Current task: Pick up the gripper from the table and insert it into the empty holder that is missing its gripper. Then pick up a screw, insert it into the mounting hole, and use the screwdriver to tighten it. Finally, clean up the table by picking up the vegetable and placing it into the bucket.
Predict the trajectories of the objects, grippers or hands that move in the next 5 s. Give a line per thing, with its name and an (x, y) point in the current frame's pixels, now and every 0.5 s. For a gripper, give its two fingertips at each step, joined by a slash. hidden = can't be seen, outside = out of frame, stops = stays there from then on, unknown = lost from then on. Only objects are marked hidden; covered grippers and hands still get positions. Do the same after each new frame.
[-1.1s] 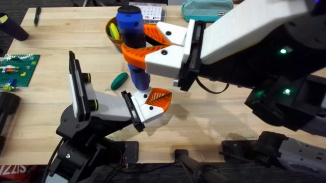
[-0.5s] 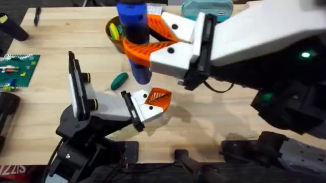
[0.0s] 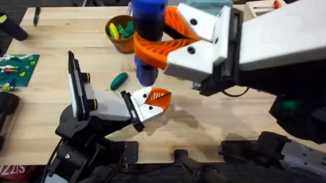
blue and black electric screwdriver: (148, 35) (143, 43) (142, 43) (141, 44) (140, 44) (140, 44) (140, 45) (141, 47) (140, 44) (140, 46) (141, 48)
right gripper: (135, 41)/(144, 17) (131, 44)/(138, 26) (130, 44)/(137, 26) (129, 44)/(135, 26) (128, 43)/(134, 26) (128, 44)/(134, 27) (128, 45)/(134, 27) (129, 46)/(134, 28) (128, 43)/(134, 26) (129, 45)/(134, 28) (129, 47)/(134, 29)

